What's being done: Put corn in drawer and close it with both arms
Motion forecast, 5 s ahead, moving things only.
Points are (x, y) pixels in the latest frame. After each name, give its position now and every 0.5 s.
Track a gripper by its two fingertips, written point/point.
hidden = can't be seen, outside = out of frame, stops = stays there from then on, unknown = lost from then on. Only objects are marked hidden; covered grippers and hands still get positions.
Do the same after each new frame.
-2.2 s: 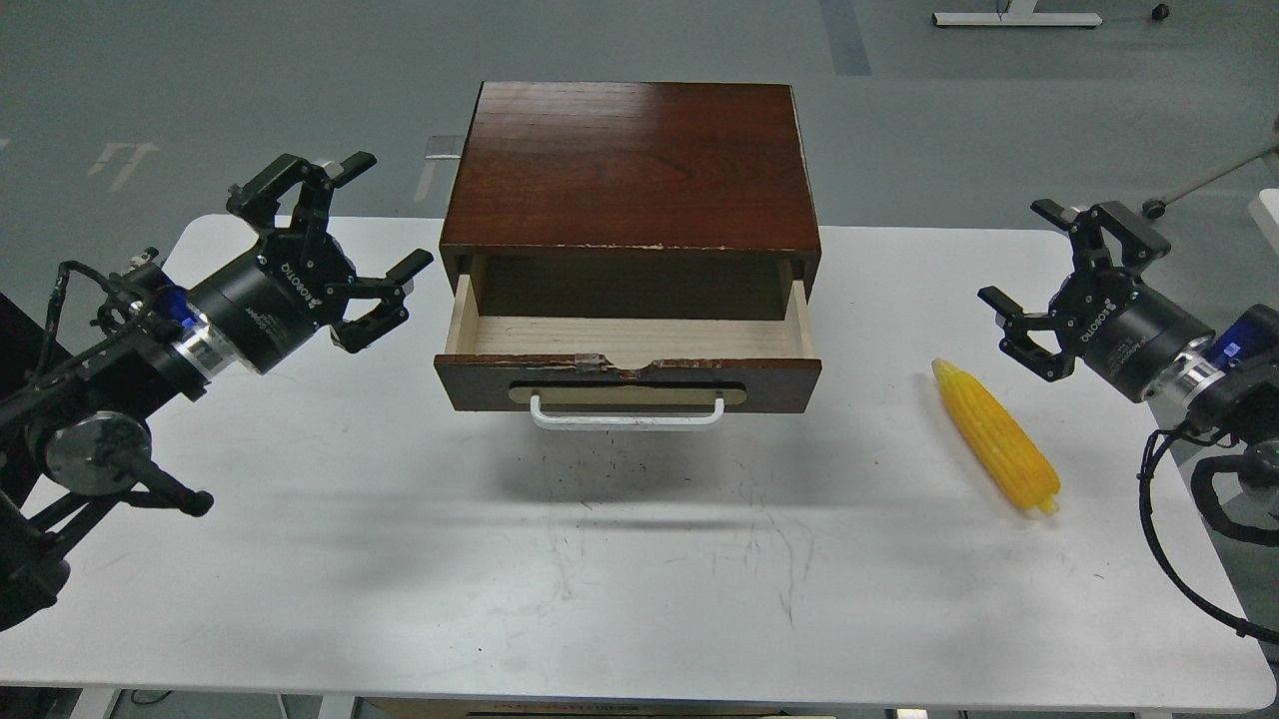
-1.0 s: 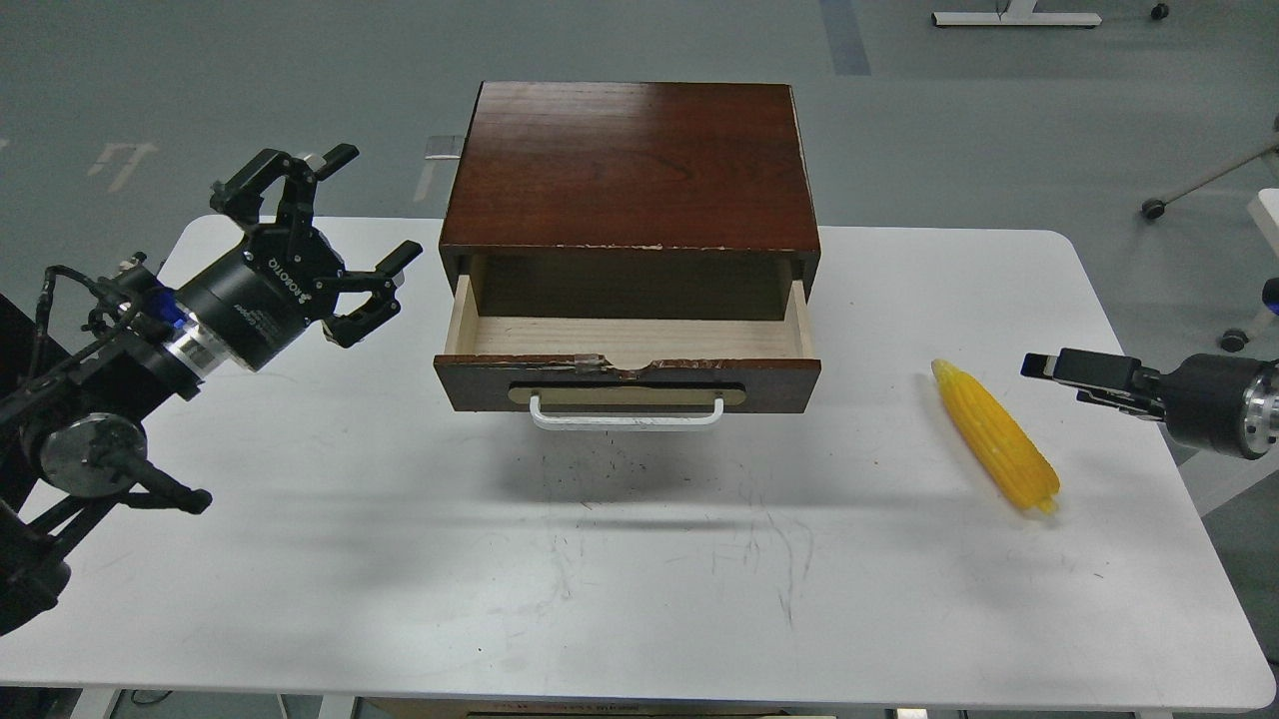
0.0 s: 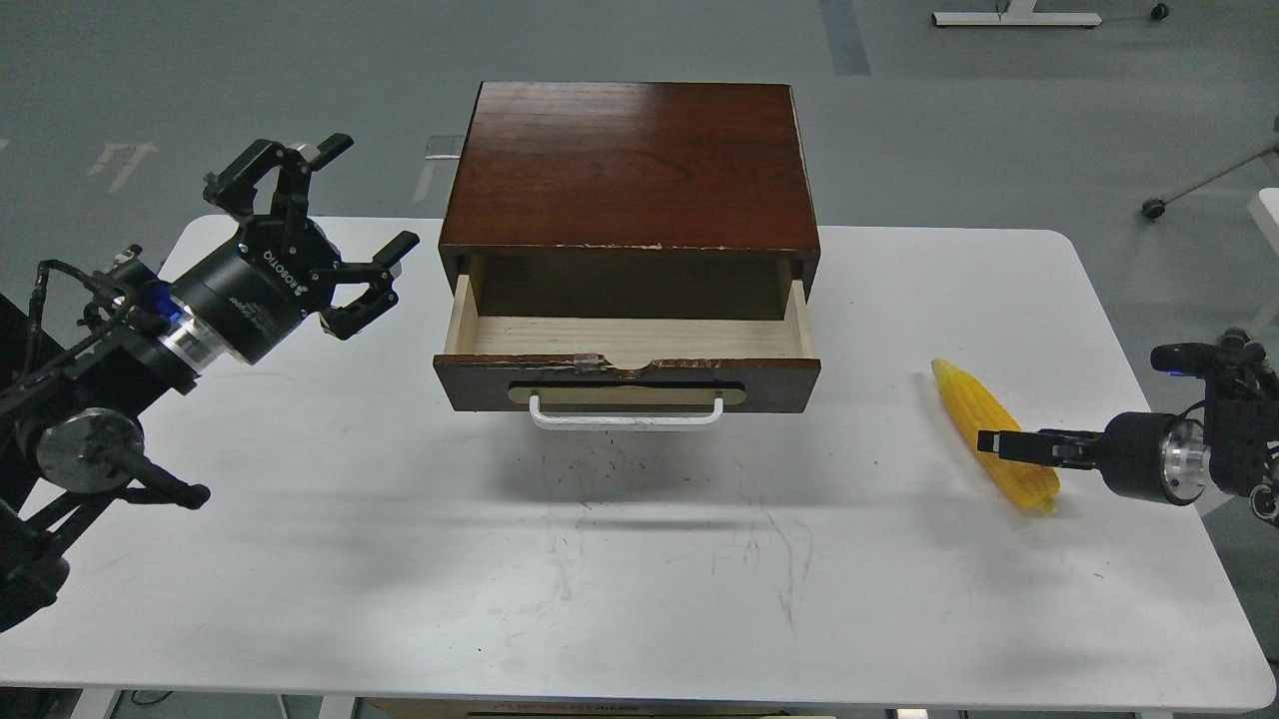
yellow corn cob: (995, 435) (988, 334) (880, 193) (712, 168) (631, 247) (624, 297) (636, 323) stops
robot's left gripper: (338, 130)/(406, 219) (337, 128)/(405, 218) (334, 124)/(403, 214) (324, 122)/(392, 213) (320, 123)/(387, 214) (320, 124)/(387, 215) (321, 125)/(388, 216) (324, 126)/(391, 217) (339, 133)/(405, 222) (270, 124)/(337, 209) outside/(355, 86)
robot's right gripper: (992, 438)/(1027, 441) (1000, 417)/(1011, 417) (934, 180)/(947, 177) (735, 171)/(747, 157) (681, 253)/(687, 233) (650, 320)/(657, 282) (651, 343)/(664, 271) (610, 198)/(660, 132) (874, 18)/(892, 79) (1012, 159)/(978, 235) (1021, 206)/(986, 278)

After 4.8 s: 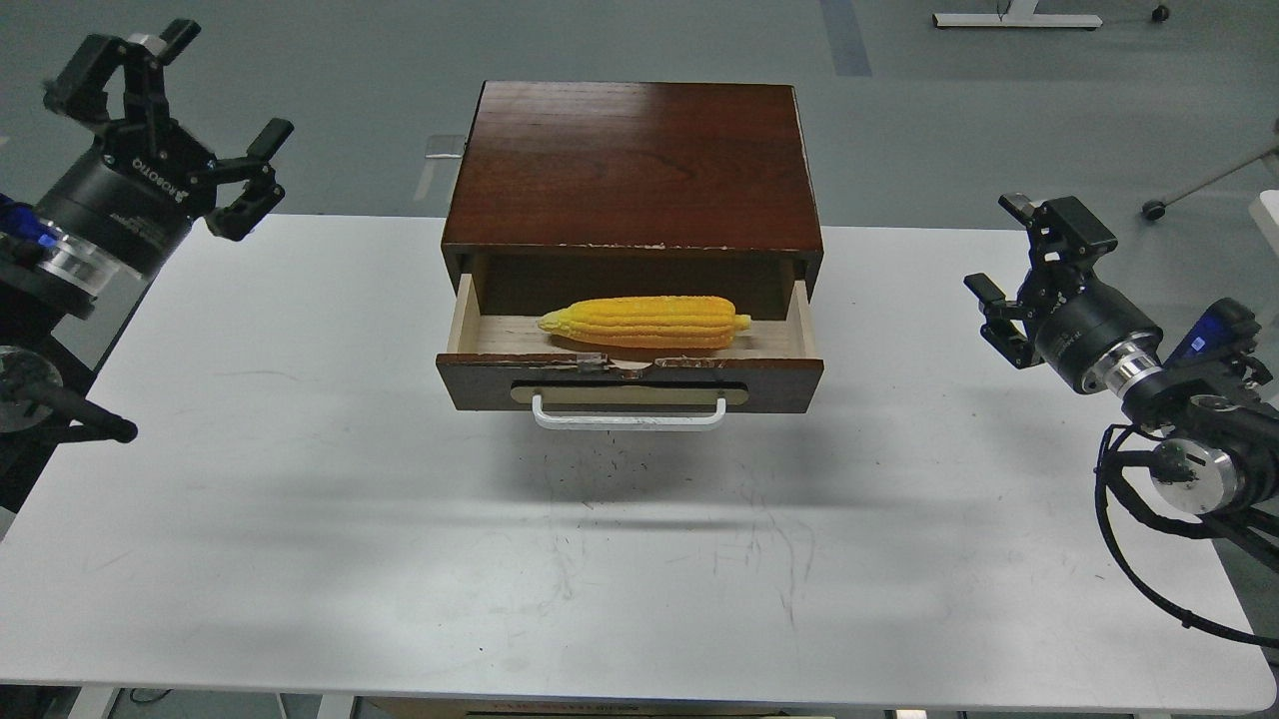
yellow corn cob: (643, 322) (643, 322) (643, 322) (643, 322) (643, 322) (643, 320) (642, 311) (642, 295) (642, 274) (642, 260) hidden
wooden drawer with white handle: (627, 344) (627, 344) (627, 344) (627, 344) (627, 344) (627, 342) (624, 330) (627, 313) (627, 294) (627, 275) (628, 260)
robot's left gripper: (182, 10)/(278, 105) (614, 216)/(604, 232) (714, 459)/(714, 459) (664, 473)/(664, 473) (637, 446)/(637, 446) (628, 442)/(628, 442) (616, 424)/(616, 424) (608, 403)/(608, 403) (614, 380)/(614, 380) (597, 357)/(597, 357) (594, 336)/(594, 336)
robot's right gripper: (1015, 202)/(980, 275) (1015, 226)/(983, 297) (1012, 233)/(981, 304) (1011, 242)/(981, 313) (1011, 245)/(981, 316) (1010, 252)/(980, 322) (1010, 254)/(980, 324) (1009, 265)/(980, 335) (1010, 270)/(980, 340) stops

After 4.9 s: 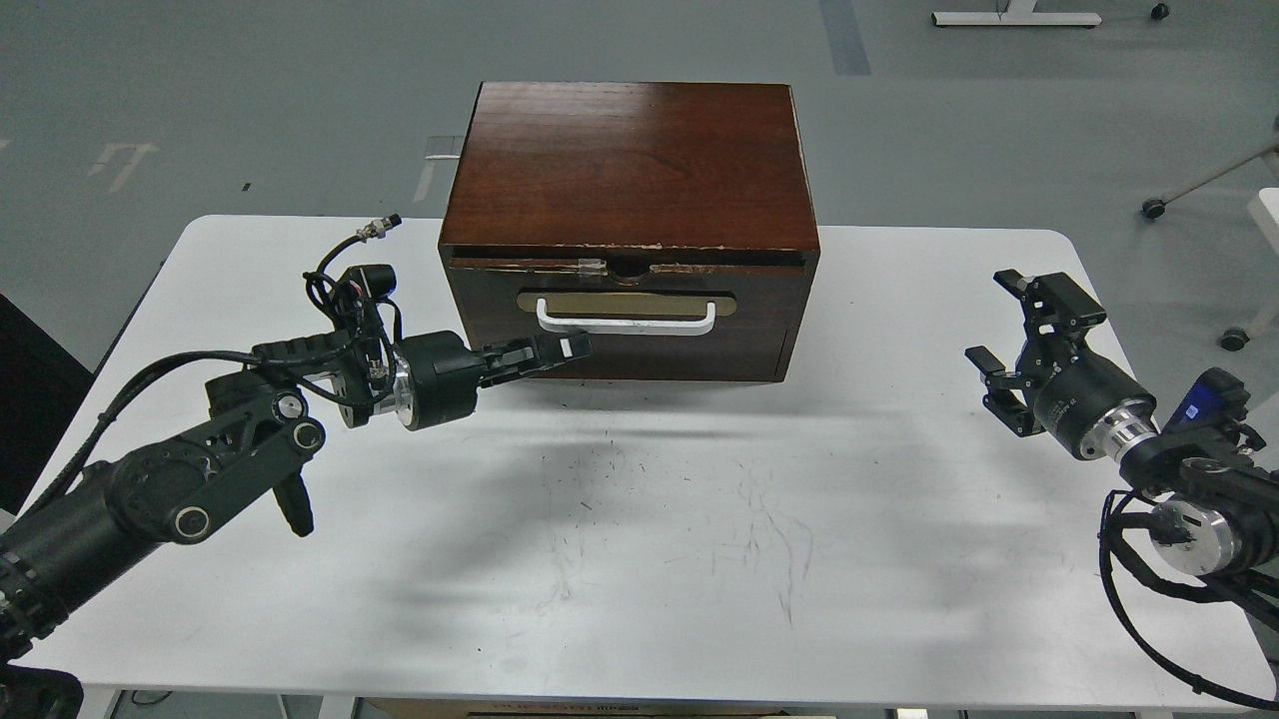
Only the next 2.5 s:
robot's left gripper: (596, 339)/(596, 339) (592, 326)/(592, 326) (588, 324)/(588, 324) (622, 316)/(595, 349) (430, 113)/(479, 201) unknown

